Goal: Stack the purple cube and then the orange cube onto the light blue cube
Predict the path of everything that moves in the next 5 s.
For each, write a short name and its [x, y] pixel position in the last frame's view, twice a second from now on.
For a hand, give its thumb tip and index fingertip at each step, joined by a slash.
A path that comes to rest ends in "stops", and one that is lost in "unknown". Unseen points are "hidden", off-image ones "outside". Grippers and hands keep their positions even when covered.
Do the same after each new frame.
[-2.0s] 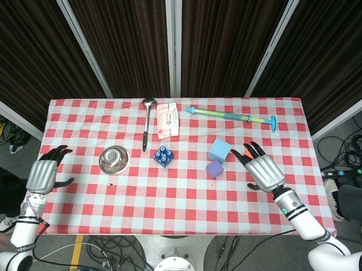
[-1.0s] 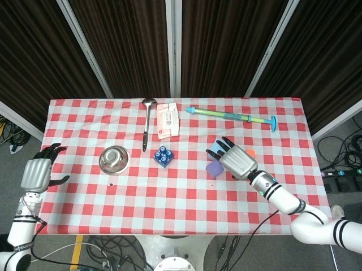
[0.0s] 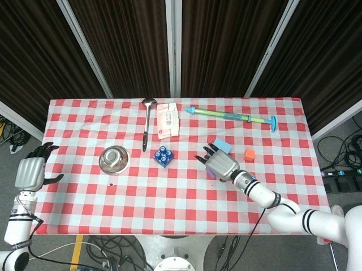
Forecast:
purple cube: [214, 169] [214, 169] [214, 170] [212, 167] [219, 156] [224, 151] [227, 148] [225, 146] stops
right robot hand: [219, 179]/[195, 156] [218, 178]/[194, 156] [217, 177]/[193, 156] [215, 174]/[191, 152] [222, 164]/[193, 142] [229, 158]/[199, 138] [232, 155]/[204, 135] [230, 152]/[199, 138] [230, 152]/[199, 139] stops

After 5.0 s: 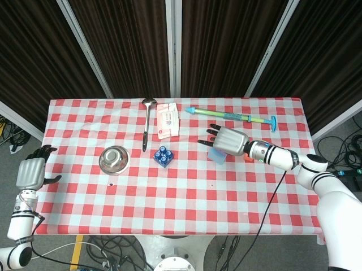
right robot hand: [227, 151]/[197, 141] [227, 151]/[197, 141] [227, 151]/[197, 139] [228, 146]/[196, 129] [243, 151]/[223, 119] [264, 174]/[262, 140] [256, 164]/[255, 131] [250, 159]/[249, 129] [248, 160]/[247, 132] [245, 160]/[244, 133] [246, 158]/[244, 133]

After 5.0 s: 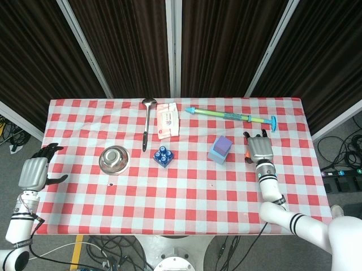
orange cube: [251, 154] [252, 139] [239, 139] [234, 140] [231, 141] [231, 141] [228, 141] [227, 141] stops
left robot hand: [68, 176]/[63, 148] [72, 177]/[70, 150] [76, 178]/[76, 151] [77, 178]/[77, 151] [77, 177]/[76, 151] [76, 176]/[75, 150] stops
right robot hand: [246, 158]/[244, 133] [249, 143]/[248, 114] [235, 144]/[233, 114] [229, 144]/[229, 114] [225, 146]/[227, 116] [225, 144]/[228, 115] [222, 145]/[225, 116] [221, 145]/[223, 116] [219, 144]/[221, 117] [218, 144]/[221, 114] [220, 142]/[222, 110]

